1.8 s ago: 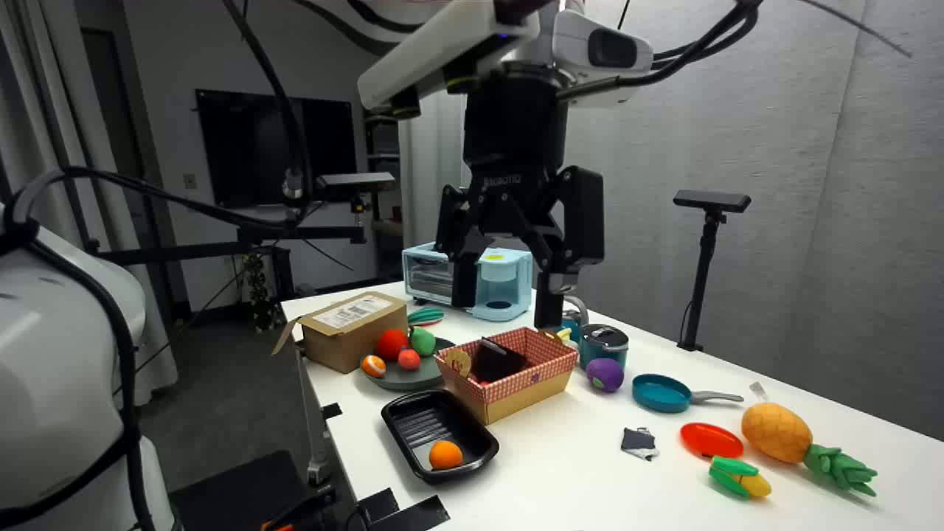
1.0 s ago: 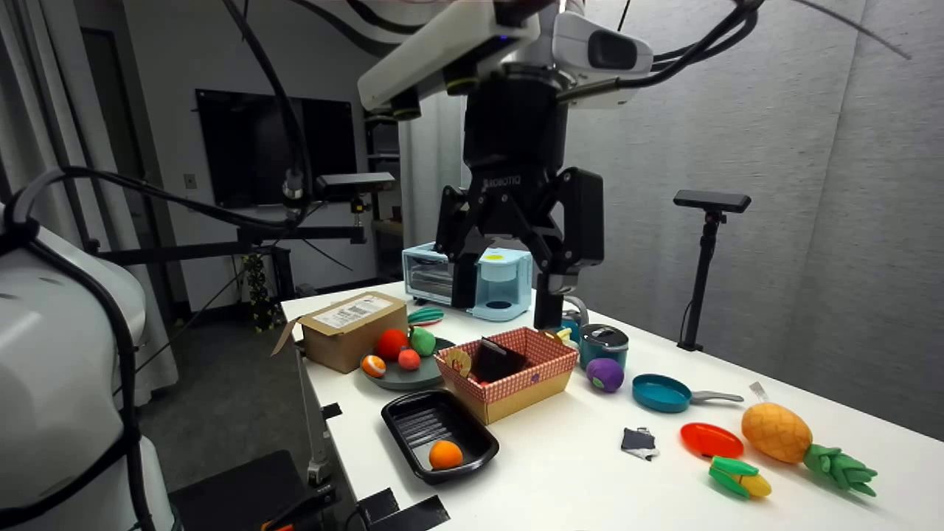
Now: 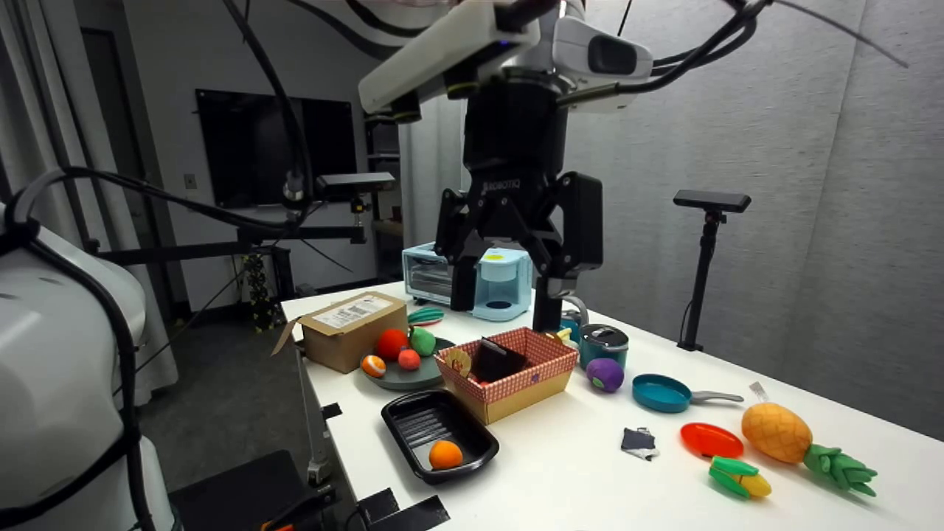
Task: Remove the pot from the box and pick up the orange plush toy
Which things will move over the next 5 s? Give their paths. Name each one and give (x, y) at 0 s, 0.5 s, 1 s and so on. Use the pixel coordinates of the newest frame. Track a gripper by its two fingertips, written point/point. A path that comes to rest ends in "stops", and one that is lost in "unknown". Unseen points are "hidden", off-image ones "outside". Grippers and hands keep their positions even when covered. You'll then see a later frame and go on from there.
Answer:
gripper: (546, 329)/(467, 311) (549, 222)/(475, 231) (564, 141)/(501, 162) (579, 172)/(526, 185) (558, 196)/(520, 205) (549, 198)/(514, 206) (550, 200)/(515, 208) (552, 262)/(517, 265) (541, 289)/(508, 289) (532, 298)/(502, 296) (546, 314)/(520, 309)

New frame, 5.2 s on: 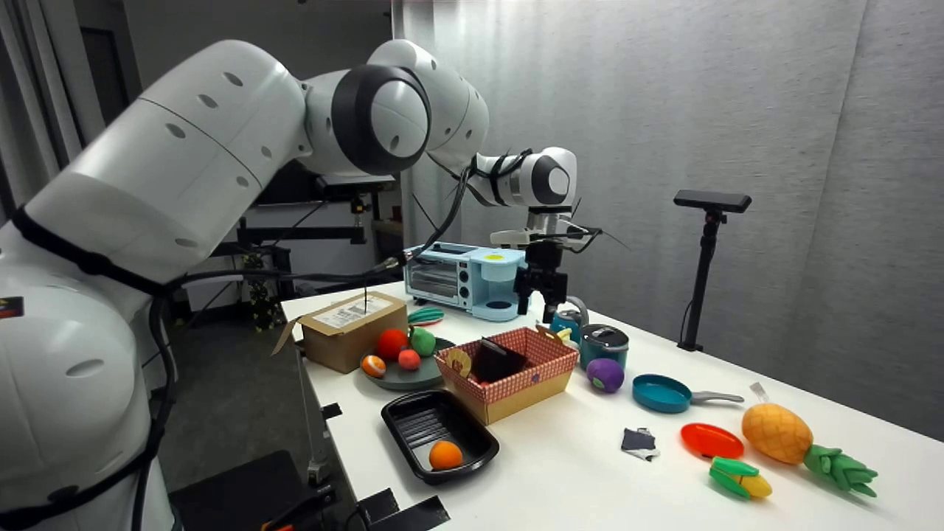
gripper: (548, 323)/(525, 316) (542, 332)/(525, 325) (524, 328)/(511, 325) (517, 337)/(506, 332) (513, 348)/(503, 340) (521, 361)/(512, 349) (531, 373)/(524, 358) (534, 375)/(528, 358) (538, 378)/(531, 361) (528, 390)/(523, 374) (526, 390)/(522, 380)

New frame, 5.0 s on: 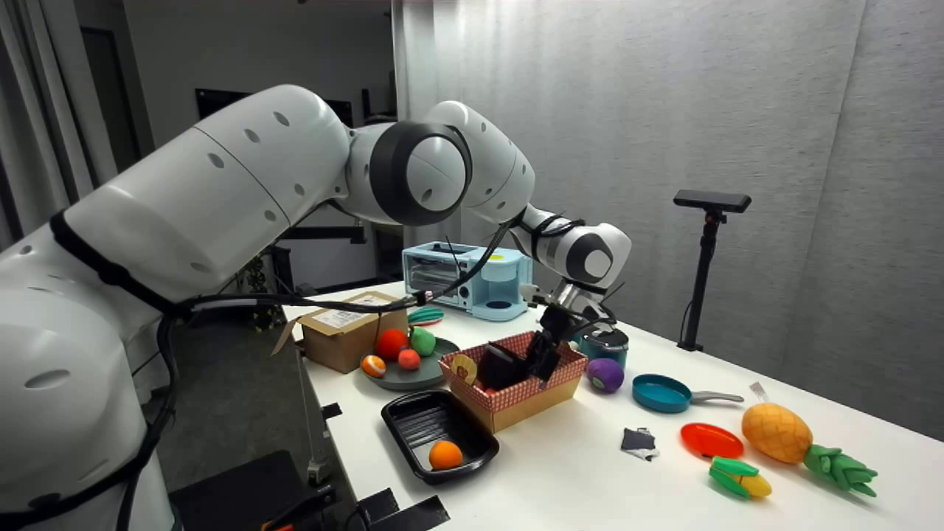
black pot with grey handle: (506, 369) (506, 370) (506, 370) (506, 370) (506, 370) (507, 367) (526, 348) (544, 329) (565, 340) (587, 354) (608, 367)
red checkered box: (513, 381) (513, 381) (513, 381) (513, 381) (513, 381) (514, 380) (533, 378) (552, 375) stops
gripper: (526, 390)/(522, 380) (531, 384)/(526, 373) (537, 368)/(529, 355) (534, 367)/(526, 354) (530, 379)/(523, 366) (528, 379)/(524, 373) (538, 360)/(538, 360) (552, 338)/(552, 338) (586, 324)/(586, 324) (614, 342)/(614, 341) (605, 382)/(605, 381)

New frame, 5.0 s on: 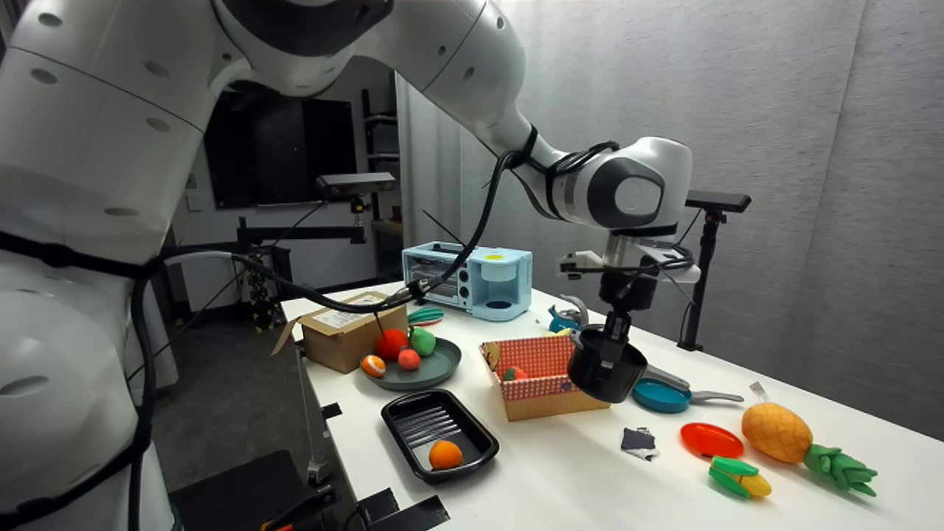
black pot with grey handle: (608, 367) (610, 413) (603, 440) (587, 449) (572, 458) stops
gripper: (605, 382)/(605, 381) (609, 429)/(609, 428) (601, 456)/(601, 455) (590, 461)/(590, 460) (589, 467)/(585, 449) (589, 456)/(581, 430) (573, 428)/(565, 405) (552, 417)/(544, 395) (513, 401)/(503, 383) (504, 409)/(493, 391) (485, 425)/(481, 402)

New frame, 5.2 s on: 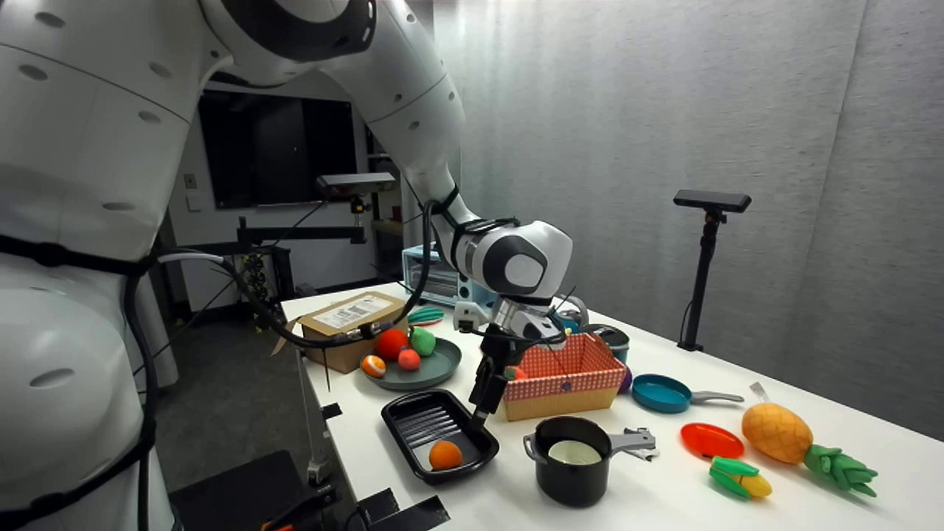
orange plush ball: (445, 456) (445, 456) (441, 459) (437, 460) (444, 457) (438, 458) (433, 452) (434, 425) (425, 419) stops
gripper: (476, 428)/(474, 405) (452, 439)/(456, 416) (437, 453)/(445, 429) (428, 462)/(439, 437) (430, 470)/(443, 444) (433, 481)/(446, 459) (436, 480)/(443, 469) (441, 467)/(441, 466) (454, 445)/(461, 432) (468, 407)/(474, 385) (458, 406)/(461, 384)

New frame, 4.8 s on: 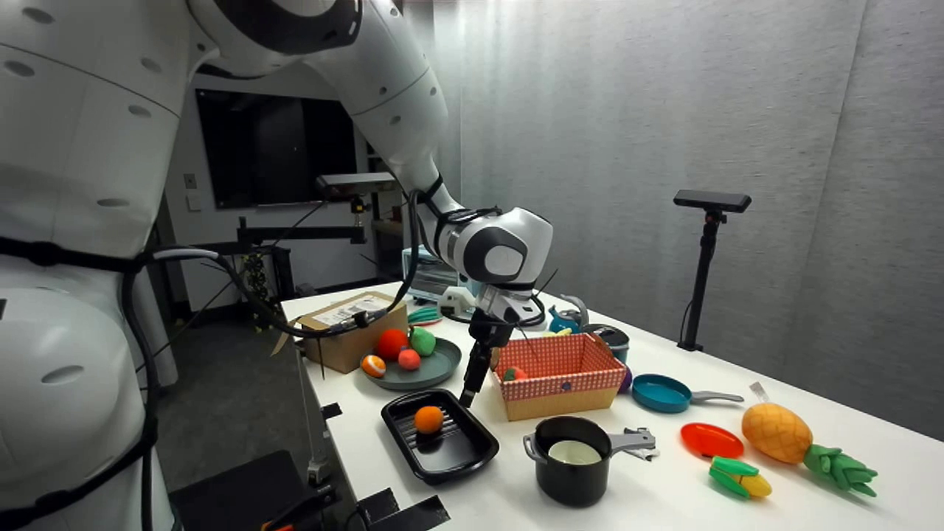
gripper: (465, 405)/(469, 383) (449, 410)/(452, 389) (438, 415)/(443, 394) (425, 421)/(430, 399) (432, 434)/(438, 412) (436, 433)/(442, 411) (435, 434)/(440, 412) (436, 434)/(440, 416) (438, 427)/(439, 421) (439, 425)/(439, 425) (455, 415)/(455, 415)

